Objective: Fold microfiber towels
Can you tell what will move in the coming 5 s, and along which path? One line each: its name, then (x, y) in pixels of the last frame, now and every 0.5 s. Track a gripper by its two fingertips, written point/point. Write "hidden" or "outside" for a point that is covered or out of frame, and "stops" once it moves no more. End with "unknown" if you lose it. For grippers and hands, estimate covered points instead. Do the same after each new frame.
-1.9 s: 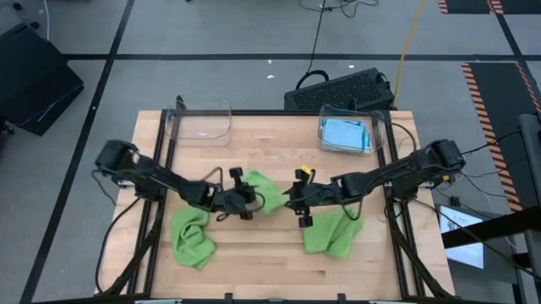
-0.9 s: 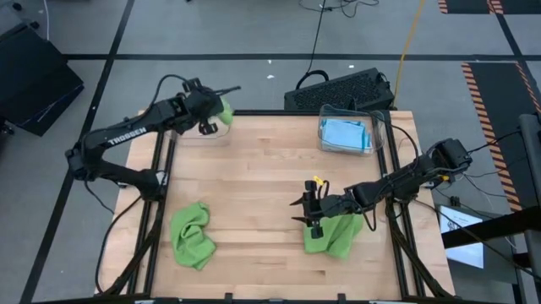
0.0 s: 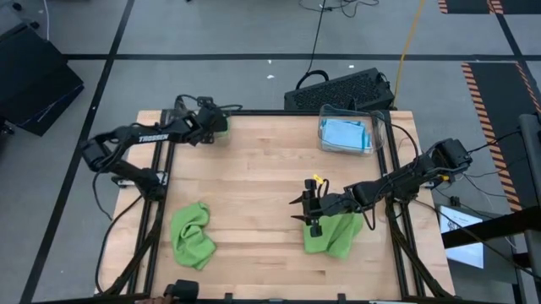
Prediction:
robot's left gripper: (211, 114)/(211, 114) (207, 118)/(207, 118) (206, 123)/(205, 127) (206, 117)/(206, 126) (208, 129)/(209, 138) (203, 123)/(206, 130) (194, 133)/(198, 139) (196, 131)/(200, 136) (194, 126)/(198, 132) (192, 127)/(197, 136) (192, 127)/(192, 127)

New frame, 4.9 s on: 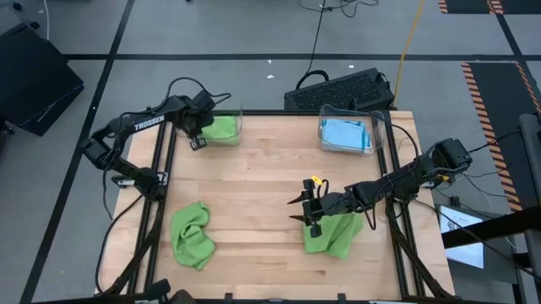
robot's left gripper: (193, 131)/(194, 133) (195, 128)/(195, 129) (196, 122)/(199, 129) (199, 127)/(199, 128) (200, 136)/(200, 136) (199, 129)/(199, 130) (200, 132)/(200, 132) (200, 138)/(200, 138) (197, 129)/(197, 129) (208, 126)/(208, 127) (214, 178)/(215, 182)

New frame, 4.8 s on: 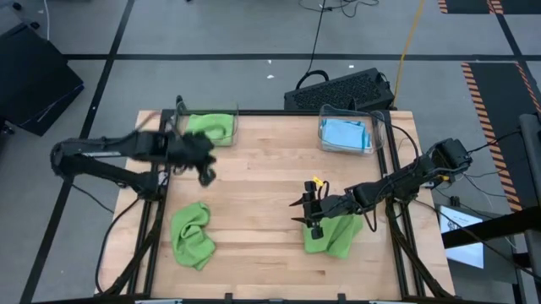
green microfiber towel: (191, 236) (191, 236) (191, 236) (192, 236) (205, 228) (244, 202) (266, 187) (266, 188) stops
robot's left gripper: (215, 157)/(216, 159) (212, 190)/(215, 198) (206, 201)/(207, 211) (202, 206)/(203, 212) (224, 193)/(224, 194) (254, 167)/(254, 168) (259, 168)/(259, 168) (258, 169)/(258, 170) (257, 182)/(257, 183) (261, 205)/(261, 205) (264, 213)/(264, 214)
robot's right gripper: (291, 218)/(290, 206) (292, 221)/(291, 209) (292, 222)/(291, 210) (293, 228)/(291, 216) (292, 229)/(291, 217) (281, 223)/(282, 211) (279, 213)/(282, 199) (283, 201)/(288, 188) (272, 210)/(274, 195) (261, 207)/(261, 192) (263, 212)/(260, 199)

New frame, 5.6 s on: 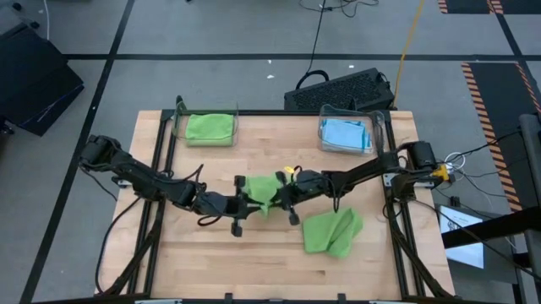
robot's left gripper: (265, 205)/(264, 208) (254, 184)/(258, 197) (272, 184)/(279, 198) (270, 182)/(274, 188) (254, 178)/(254, 179) (273, 211)/(273, 214) (283, 207)/(286, 217) (284, 197)/(286, 201) (276, 201)/(276, 202) stops
robot's right gripper: (265, 205)/(264, 205) (282, 171)/(282, 170) (278, 169)/(278, 169) (280, 172)/(280, 171) (288, 197)/(288, 194) (287, 197)/(289, 183) (286, 196)/(288, 182) (288, 193)/(291, 179) (289, 209)/(289, 192) (281, 211)/(279, 195) (282, 217)/(279, 206)

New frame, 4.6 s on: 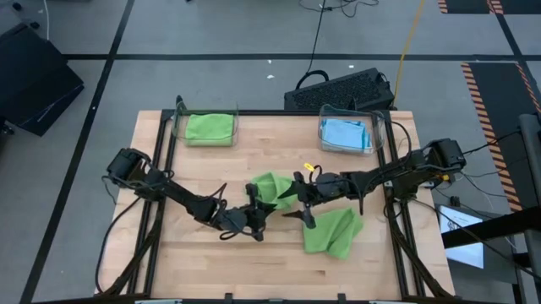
robot's left gripper: (278, 207)/(278, 207) (278, 203)/(278, 204) (278, 203)/(278, 203) (278, 203)/(278, 203) (279, 201)/(279, 202) (279, 200)/(279, 202) (275, 194)/(277, 201) (267, 183)/(270, 190) (273, 196)/(274, 203) (267, 189)/(269, 200) (265, 186)/(266, 186)
robot's right gripper: (281, 214)/(278, 197) (282, 217)/(279, 208) (284, 218)/(283, 214) (283, 211)/(282, 199) (282, 209)/(281, 204) (283, 196)/(283, 196) (297, 171)/(297, 171) (315, 170)/(315, 170) stops

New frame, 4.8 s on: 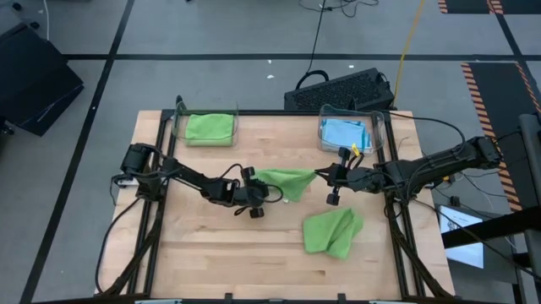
green microfiber towel: (281, 183) (273, 194) (268, 201) (269, 202) (270, 203) (271, 205) (272, 207) (272, 207) (272, 207) (274, 209) (275, 211)
robot's left gripper: (266, 186)/(267, 192) (263, 184)/(264, 185) (247, 189)/(248, 192) (249, 188)/(250, 190) (256, 187)/(258, 191) (257, 189)/(258, 192) (273, 188)/(272, 197) (268, 186)/(266, 195) (265, 188)/(265, 188) (253, 198)/(253, 198) (250, 212)/(250, 212)
robot's right gripper: (315, 171)/(315, 171) (311, 171)/(311, 170) (310, 182)/(310, 182) (308, 187)/(308, 186) (308, 187)/(308, 187) (308, 189)/(308, 188) (308, 190)/(308, 190) (308, 189)/(308, 189) (308, 188)/(308, 188) (308, 193)/(308, 192) (313, 208)/(313, 207)

